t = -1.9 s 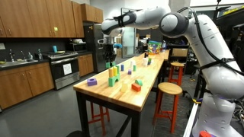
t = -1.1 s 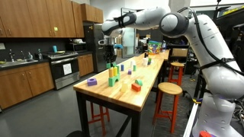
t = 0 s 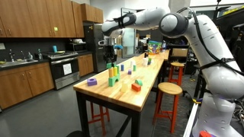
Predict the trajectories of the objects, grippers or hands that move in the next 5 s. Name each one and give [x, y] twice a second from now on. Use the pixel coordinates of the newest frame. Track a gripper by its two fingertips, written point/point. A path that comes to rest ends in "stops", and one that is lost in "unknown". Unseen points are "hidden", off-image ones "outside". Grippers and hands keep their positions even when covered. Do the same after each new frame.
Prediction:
gripper: [108, 66]/[113, 67] [107, 64]/[115, 63] [106, 50]/[114, 50] [115, 50]/[119, 52] [117, 52]/[120, 54] [117, 52]/[118, 54] [119, 53]/[115, 55] [126, 56]/[120, 57] [133, 57]/[127, 58] [134, 57]/[127, 59] [134, 58]/[129, 61]

